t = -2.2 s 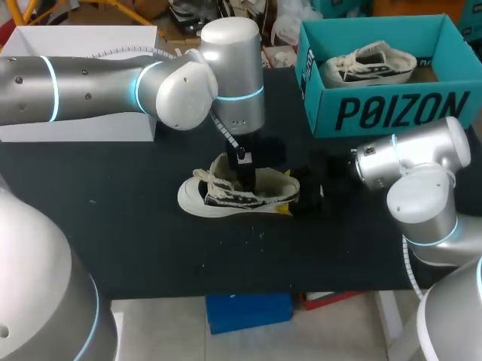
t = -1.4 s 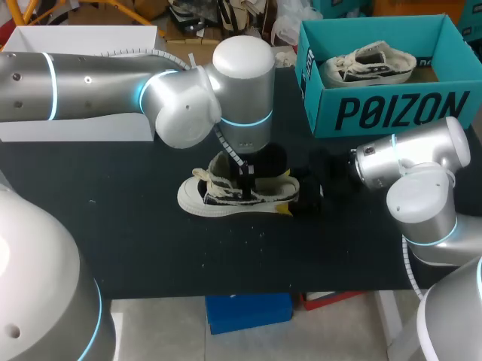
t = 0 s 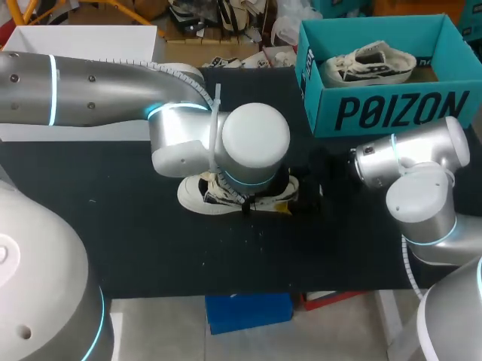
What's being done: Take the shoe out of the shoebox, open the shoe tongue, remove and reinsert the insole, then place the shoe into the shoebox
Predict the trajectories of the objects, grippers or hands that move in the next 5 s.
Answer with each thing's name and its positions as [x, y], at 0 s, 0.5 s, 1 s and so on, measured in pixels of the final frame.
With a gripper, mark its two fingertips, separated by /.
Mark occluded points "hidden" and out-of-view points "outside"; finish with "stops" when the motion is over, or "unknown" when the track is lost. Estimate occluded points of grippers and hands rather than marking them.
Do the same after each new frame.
blue and white insole: hidden hidden hidden [243, 192] [246, 190] [249, 188] [252, 188] [253, 188] [257, 188] [265, 187] [277, 172]
robot's left gripper: [243, 189]/[244, 198] [247, 197]/[247, 198] [247, 196]/[247, 197] [250, 190]/[250, 190] [250, 188]/[250, 188] [249, 187]/[249, 188] [264, 187]/[260, 199] [276, 182]/[271, 196] [283, 186]/[282, 189] [284, 193]/[283, 195] [301, 165]/[301, 167]

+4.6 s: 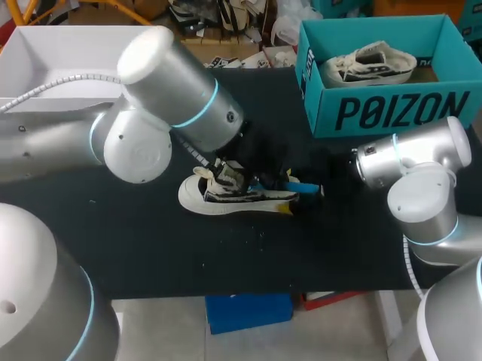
blue and white insole: [267, 187] [280, 168] [280, 162] [285, 151] [284, 136] [268, 132] [255, 135] [250, 137] stops
robot's left gripper: [287, 190]/[286, 192] [301, 157]/[300, 160] [286, 150]/[285, 153] [287, 130]/[286, 132] [281, 106]/[280, 108] [262, 95]/[261, 98] [242, 105]/[241, 107] [237, 103]/[236, 104] stops
robot's right gripper: [277, 208]/[279, 184] [277, 208]/[279, 184] [277, 208]/[279, 184] [277, 208]/[279, 184] [277, 208]/[279, 184] [277, 208]/[279, 184] [277, 208]/[279, 184] [277, 208]/[279, 184] [284, 206]/[280, 177] [287, 196]/[282, 170] [283, 202]/[281, 174]

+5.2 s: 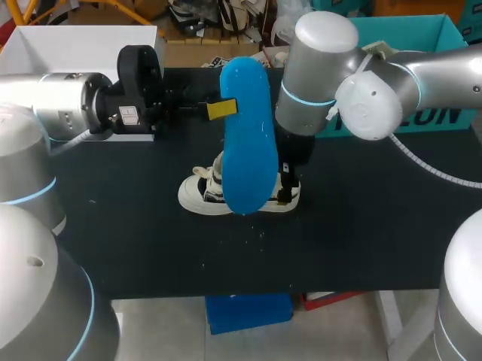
robot's right gripper: [279, 204]/[279, 176] [272, 206]/[274, 177] [267, 200]/[267, 171] [273, 202]/[274, 170] [272, 201]/[273, 170] [280, 200]/[281, 170] [283, 199]/[283, 169] [287, 185]/[286, 154] [267, 173]/[264, 145] [254, 175]/[252, 153] [248, 181]/[246, 162]

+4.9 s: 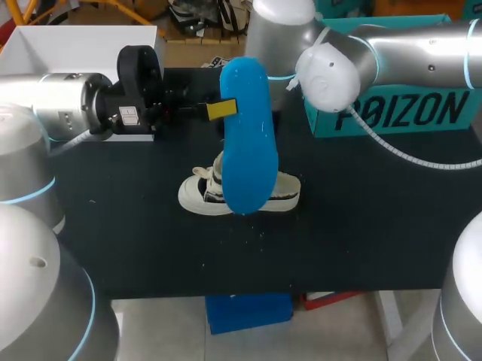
black and white canvas sneaker: [239, 188] [239, 188] [239, 188] [241, 187] [250, 168] [256, 161] [254, 162] [251, 173] [250, 178] stops
robot's right gripper: [249, 179]/[247, 159] [246, 186]/[244, 167] [244, 183]/[243, 177] [243, 180]/[243, 179] [254, 163]/[254, 162] [264, 142]/[265, 142] [264, 148]/[265, 147] [255, 160]/[256, 160] [258, 167]/[259, 167] [257, 168]/[267, 168] [252, 153]/[285, 162]

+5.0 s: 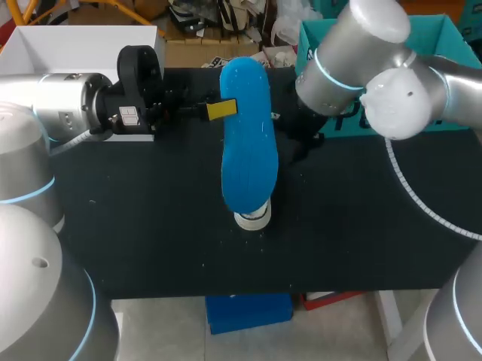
blue and white insole: [249, 136] [249, 136] [249, 136] [249, 136] [250, 137] [251, 143] [253, 155] [256, 180] [256, 198] [254, 202] [251, 205]
robot's left gripper: [236, 103]/[235, 104] [236, 103]/[235, 104] [236, 103]/[235, 104] [236, 103]/[235, 104] [236, 103]/[235, 104] [245, 123]/[244, 125] [252, 145]/[252, 148] [261, 166]/[261, 169] [252, 207]/[252, 210] [249, 210]/[249, 213] [249, 230]/[248, 232]
robot's right gripper: [252, 153]/[285, 162] [261, 149]/[290, 162] [270, 131]/[289, 153] [276, 121]/[288, 147] [279, 119]/[286, 149] stops

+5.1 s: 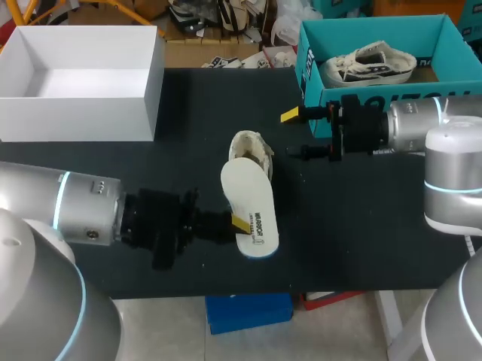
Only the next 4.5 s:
blue and white insole: [250, 206] [247, 193] [244, 180] [242, 168] [247, 159] stops
robot's left gripper: [249, 230]/[248, 232] [249, 241]/[248, 242] [243, 226]/[243, 227] [242, 195]/[242, 196] [248, 186]/[247, 187] [248, 185]/[247, 186] [248, 185]/[247, 186] [248, 185]/[247, 186] [245, 187]/[238, 194] [231, 176]/[204, 196]
robot's right gripper: [280, 121]/[284, 150] [280, 121]/[284, 150] [280, 121]/[284, 150] [280, 121]/[284, 150] [279, 121]/[283, 149] [264, 125]/[267, 151] [253, 142]/[255, 153] [249, 148]/[249, 150] stops

